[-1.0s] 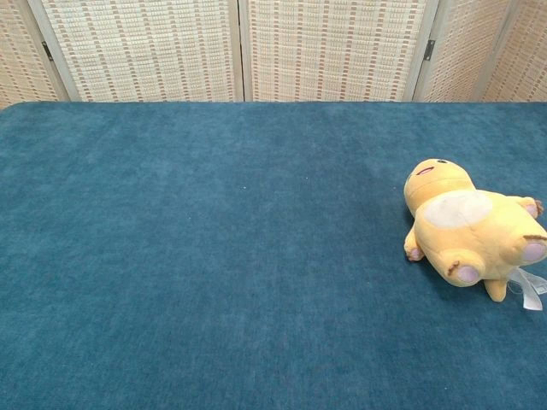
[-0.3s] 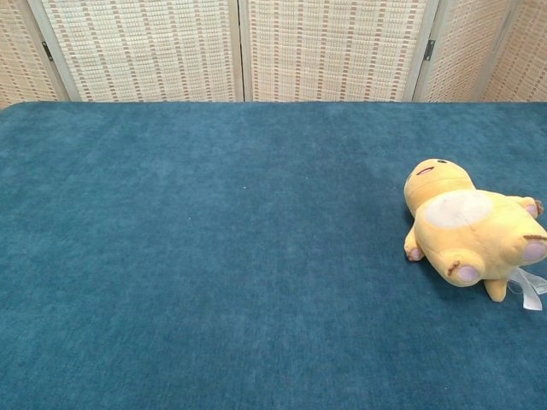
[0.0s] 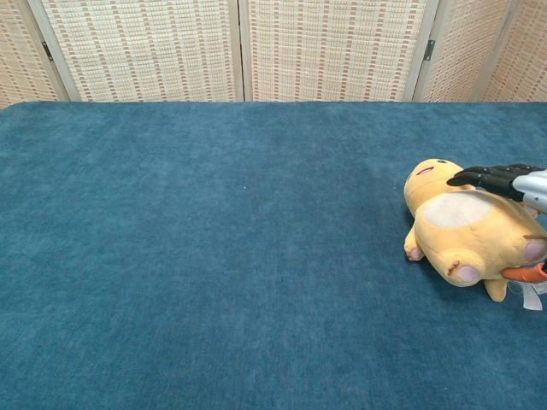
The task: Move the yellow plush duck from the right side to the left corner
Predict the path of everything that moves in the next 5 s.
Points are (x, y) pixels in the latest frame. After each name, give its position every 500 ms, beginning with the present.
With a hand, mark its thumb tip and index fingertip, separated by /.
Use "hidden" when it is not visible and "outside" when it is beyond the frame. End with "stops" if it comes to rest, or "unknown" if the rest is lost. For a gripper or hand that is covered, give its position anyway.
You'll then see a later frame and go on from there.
yellow plush duck: (473, 227) (395, 194) (202, 264) (206, 266) (207, 266) (207, 267) (179, 254) (104, 218) (0, 246) (0, 278) (0, 278)
left robot hand: outside outside outside outside (0, 295)/(56, 173) (153, 327)/(212, 213) (192, 303)/(236, 217) (132, 237)/(145, 186) outside (0, 312)/(3, 230) (0, 303)/(9, 186)
right robot hand: (503, 273)/(448, 182) (405, 223)/(378, 162) (215, 289)/(178, 230) (296, 293)/(228, 181) outside outside outside outside outside outside outside

